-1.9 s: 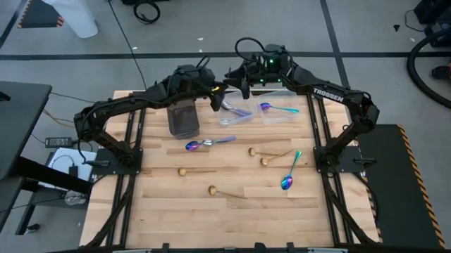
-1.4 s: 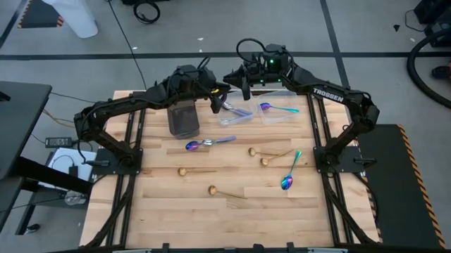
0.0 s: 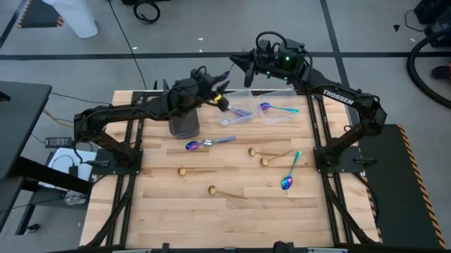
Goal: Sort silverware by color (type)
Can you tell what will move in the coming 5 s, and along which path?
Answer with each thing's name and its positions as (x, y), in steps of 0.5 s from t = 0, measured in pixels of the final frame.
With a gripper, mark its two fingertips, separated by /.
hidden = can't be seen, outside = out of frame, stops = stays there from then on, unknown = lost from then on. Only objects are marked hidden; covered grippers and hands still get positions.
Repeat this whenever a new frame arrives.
iridescent spoon with blue handle: (223, 79) (221, 78) (219, 77) (227, 80) (235, 86) (241, 93) (246, 98) (250, 101) (261, 102) (280, 101) (279, 105)
robot's left gripper: (223, 75)/(228, 80) (223, 71)/(229, 76) (226, 72)/(228, 75) (226, 79)/(227, 79) (228, 92)/(229, 92) (237, 97)/(237, 97) (241, 102)/(241, 103) (242, 102)/(242, 103) (232, 93)/(235, 100) (223, 101)/(226, 106) (216, 109)/(218, 115)
robot's right gripper: (231, 56)/(232, 55) (228, 60)/(229, 59) (228, 59)/(229, 58) (237, 77)/(240, 73) (257, 95)/(261, 86) (253, 102)/(252, 91) (250, 102)/(249, 96) (248, 102)/(248, 101) (264, 105)/(264, 104) (278, 104)/(279, 104) (278, 110)/(278, 110)

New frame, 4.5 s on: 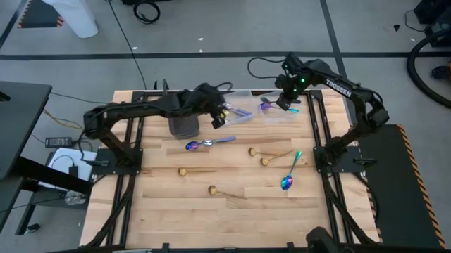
robot's left gripper: (223, 101)/(226, 106) (216, 109)/(218, 115) (215, 122)/(216, 127) stops
robot's right gripper: (278, 104)/(279, 104) (278, 110)/(278, 110) (280, 107)/(283, 103) (278, 110)/(280, 105) (280, 118)/(282, 113) (281, 113)/(281, 113) (277, 108)/(277, 108) (275, 107)/(277, 102) (276, 104)/(278, 98) (275, 104)/(276, 99) (277, 105)/(277, 104)

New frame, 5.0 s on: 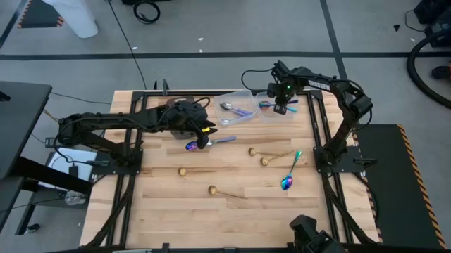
robot's left gripper: (215, 125)/(217, 130) (215, 125)/(217, 130) (215, 125)/(217, 130) (215, 125)/(217, 130) (215, 125)/(217, 130) (215, 125)/(217, 130) (215, 125)/(217, 130) (215, 125)/(217, 130) (208, 133)/(211, 135) (196, 143)/(200, 145) (200, 137)/(203, 140)
robot's right gripper: (277, 105)/(277, 104) (279, 106)/(280, 103) (281, 105)/(281, 105) (279, 105)/(279, 105) (277, 99)/(277, 99) (278, 102)/(281, 100) (277, 109)/(280, 108) (269, 136)/(270, 133) (270, 152)/(270, 148) (260, 154)/(260, 150) (263, 156)/(263, 153)

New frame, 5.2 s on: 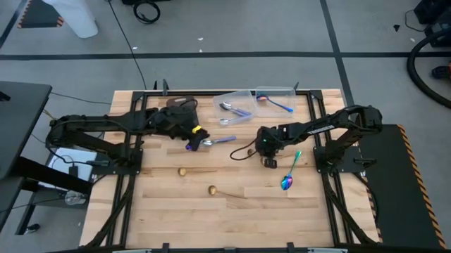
gold spoon: (266, 154) (254, 151) (243, 144) (238, 140) (243, 123) (242, 108) (239, 98) (237, 101) (236, 103) (235, 103) (228, 101)
robot's left gripper: (207, 131)/(210, 135) (200, 83)/(204, 87) (209, 78)/(213, 82) (216, 68)/(220, 71) (223, 73)/(228, 78) (217, 101)/(221, 105) (226, 112)/(229, 117) (237, 110)/(242, 116) (240, 109)/(242, 112) (241, 111)/(242, 112) (235, 111)/(235, 111)
robot's right gripper: (261, 155)/(261, 154) (249, 151)/(249, 151) (237, 143)/(238, 142) (234, 138)/(235, 137) (241, 121)/(241, 120) (239, 105)/(239, 105) (237, 97)/(237, 97) (235, 98)/(235, 98) (234, 101)/(234, 100) (234, 104)/(234, 102) (234, 111)/(235, 106)

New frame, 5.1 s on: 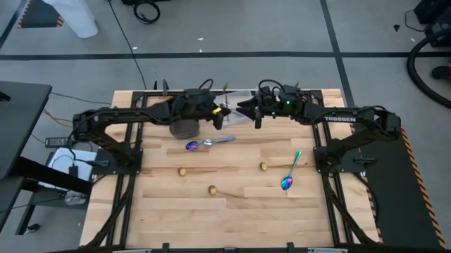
gold spoon: (226, 100) (197, 97) (186, 94) (182, 99) (181, 111) (181, 118) stops
robot's left gripper: (230, 110)/(231, 111) (197, 104)/(198, 104) (186, 103)/(188, 103) (182, 111)/(183, 112) (179, 123)/(180, 124) (178, 126)/(179, 126) (177, 126)/(180, 127) (177, 126)/(181, 127) (195, 110)/(198, 113) (198, 100)/(202, 102) (202, 85)/(207, 88)
robot's right gripper: (236, 108)/(237, 104) (244, 105)/(247, 101) (247, 103)/(250, 99) (247, 110)/(250, 106) (245, 123)/(247, 118) (244, 126)/(246, 121) (246, 128)/(249, 123) (246, 128)/(249, 123) (255, 132)/(257, 127) (260, 138)/(262, 132) (271, 152)/(273, 146)

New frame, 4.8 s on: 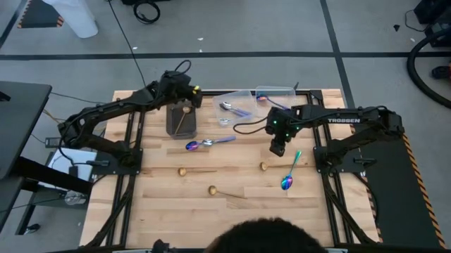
robot's left gripper: (196, 88)/(201, 91) (206, 87)/(210, 91) (207, 89)/(211, 93) (206, 88)/(210, 92) (212, 96)/(214, 101) (217, 133)/(218, 137) (210, 146)/(213, 151) (217, 138)/(219, 143) (220, 133)/(221, 139) (218, 139)/(219, 144) (218, 140)/(218, 142)
robot's right gripper: (271, 149)/(273, 143) (277, 155)/(279, 149) (279, 161)/(282, 155) (283, 165)/(284, 158) (292, 174)/(294, 167) (299, 176)/(298, 169) (275, 168)/(276, 161) (272, 169)/(274, 163) (269, 166)/(272, 160) stops

